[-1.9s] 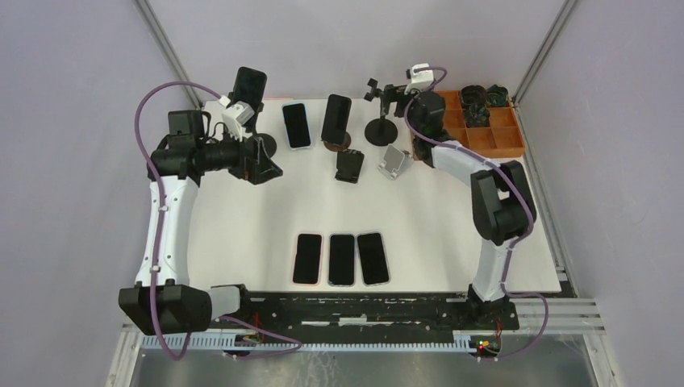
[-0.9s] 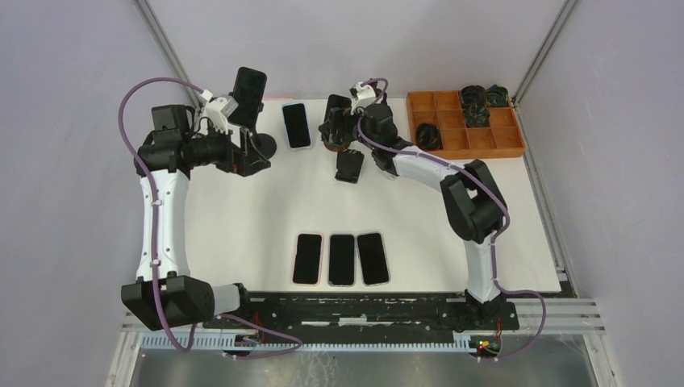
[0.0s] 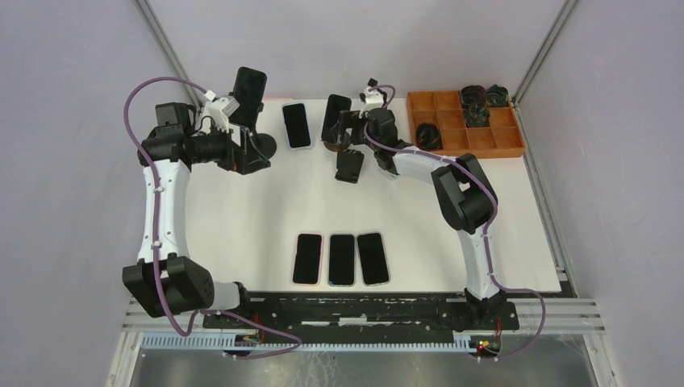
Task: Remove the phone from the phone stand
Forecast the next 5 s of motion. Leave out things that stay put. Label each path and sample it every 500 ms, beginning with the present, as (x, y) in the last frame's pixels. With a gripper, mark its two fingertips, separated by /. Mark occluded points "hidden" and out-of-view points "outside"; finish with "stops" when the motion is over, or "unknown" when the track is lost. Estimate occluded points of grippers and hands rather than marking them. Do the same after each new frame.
black phone: (337, 119) (336, 119) (336, 119) (331, 123) (331, 122) (328, 118) (364, 145) (403, 222) (411, 256) stops
robot's right gripper: (334, 129)/(358, 126) (332, 117)/(353, 115) (328, 112)/(341, 110) (330, 115)/(334, 113) (329, 103)/(332, 102) (326, 97)/(329, 97) (352, 88)/(355, 86) (404, 196)/(406, 195) (403, 231)/(405, 230) stops

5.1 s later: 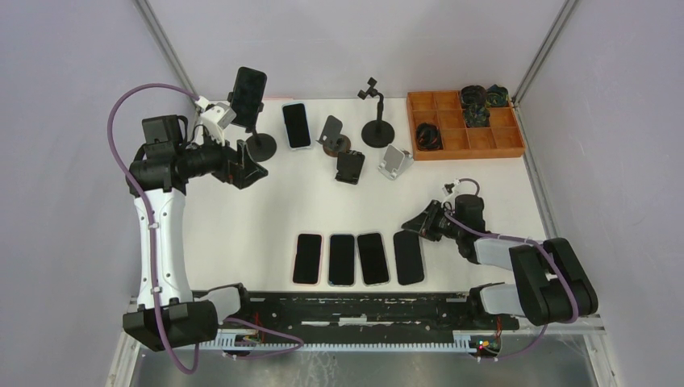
robot's right gripper: (403, 224)/(406, 226) (411, 220)/(432, 227) (411, 245)/(430, 247) (411, 264)/(430, 263) (402, 268)/(419, 266) (407, 262)/(431, 259) (402, 245)/(425, 244) (395, 241)/(416, 239) (388, 200)/(411, 196) (301, 131)/(323, 117) (298, 130)/(316, 117)

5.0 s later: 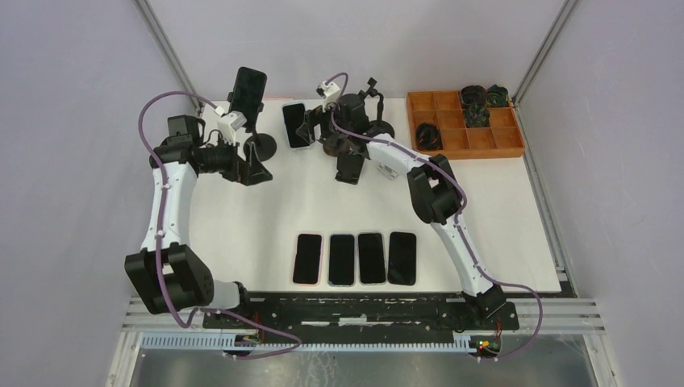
robot's left gripper: (253, 169)/(272, 176) (274, 166)/(294, 175) (287, 142)/(310, 150) (287, 121)/(311, 127) (285, 117)/(310, 122) (283, 120)/(308, 125) (289, 120)/(313, 125) (279, 112)/(307, 116) (282, 117)/(307, 119) (284, 116)/(307, 119) (287, 106)/(312, 108)
robot's right gripper: (297, 131)/(316, 119) (310, 123)/(329, 105) (347, 143)/(368, 125) (353, 161)/(373, 144) (355, 169)/(375, 153) (355, 172)/(374, 157) stops

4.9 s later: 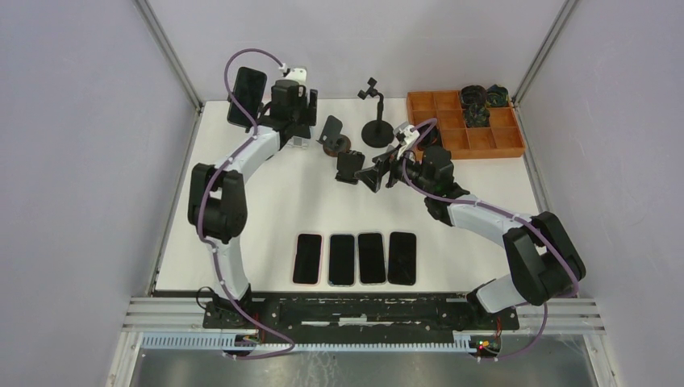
phone in light blue case: (299, 117) (297, 117) (314, 140) (318, 142) (332, 155) (418, 212) (428, 246) (430, 252) (436, 254) stops
robot's left gripper: (288, 109)/(312, 111) (282, 107)/(308, 109) (302, 129)/(327, 130) (304, 133)/(329, 133) (305, 129)/(334, 128) (286, 126)/(314, 127) (275, 132)/(302, 132) (274, 132)/(301, 132) (273, 131)/(300, 131) (262, 131)/(288, 130) (226, 144)/(253, 144)
robot's right gripper: (356, 173)/(373, 159) (339, 165)/(357, 148) (313, 154)/(333, 135) (311, 145)/(323, 134) (327, 155)/(329, 153) (415, 219)/(418, 218) (424, 256)/(427, 256) (425, 257)/(428, 258) (428, 252)/(448, 255) (426, 236)/(453, 239) (407, 195)/(435, 194)

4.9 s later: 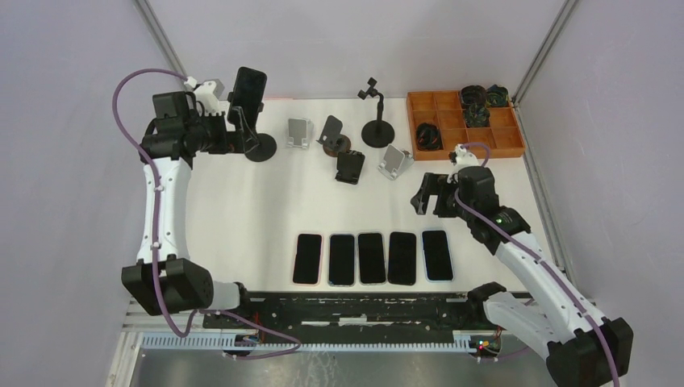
large black phone: (247, 96) (247, 96) (252, 95) (267, 105) (287, 137) (297, 163) (298, 163) (294, 161) (296, 138) (303, 128) (301, 127)
tall black clamp stand with round base: (255, 130) (255, 130) (258, 130) (265, 134) (285, 169) (296, 192) (298, 192) (302, 192) (307, 175) (318, 169) (310, 173)
robot's left gripper: (230, 141)/(258, 140) (229, 132)/(251, 131) (244, 117)/(253, 117) (261, 125)/(261, 125) (272, 157)/(272, 157) (281, 184)/(281, 184) (282, 181)/(282, 182) (280, 169)/(284, 181) (270, 169)/(281, 186) (271, 157)/(290, 169) (289, 161)/(302, 178)
robot's right gripper: (412, 200)/(441, 200) (398, 191)/(424, 188) (394, 195)/(418, 190) (383, 192)/(403, 188) (333, 160)/(347, 154) (298, 151)/(306, 146) (295, 152)/(297, 148) (293, 152)/(293, 151) (293, 131)/(293, 131) (303, 114)/(304, 114) (300, 116)/(300, 117)

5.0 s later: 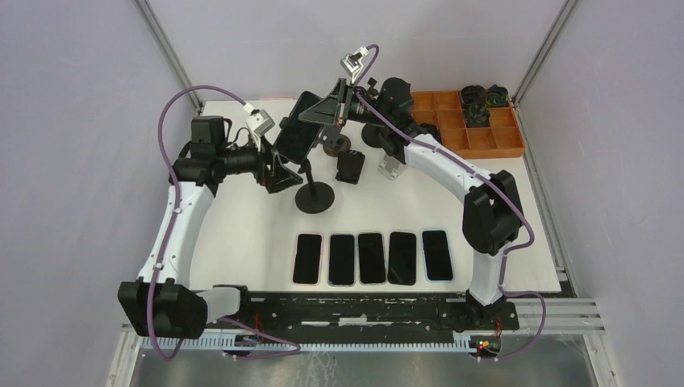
large black phone: (300, 127) (298, 134) (299, 145) (298, 138) (302, 144) (313, 142) (322, 135) (329, 139) (383, 85) (398, 105) (392, 138)
tall black clamp stand with round base: (309, 173) (304, 180) (299, 190) (296, 189) (295, 191) (291, 186) (289, 186) (286, 189) (266, 174) (259, 151) (270, 111)
robot's left gripper: (289, 160)/(302, 179) (292, 167)/(302, 188) (298, 165)/(304, 183) (304, 172)/(304, 172) (303, 175)/(304, 176) (303, 172)/(304, 172) (303, 172)/(304, 172) (303, 178)/(304, 179) (278, 163)/(279, 164) (267, 141)/(268, 141) (275, 95)/(276, 95)
robot's right gripper: (299, 116)/(299, 116) (298, 122)/(298, 122) (298, 132)/(297, 133) (297, 128)/(296, 129) (301, 132)/(301, 133) (313, 127)/(313, 128) (324, 120)/(324, 120) (334, 125)/(334, 126) (394, 74)/(394, 75) (406, 96)/(405, 96) (398, 132)/(399, 132)

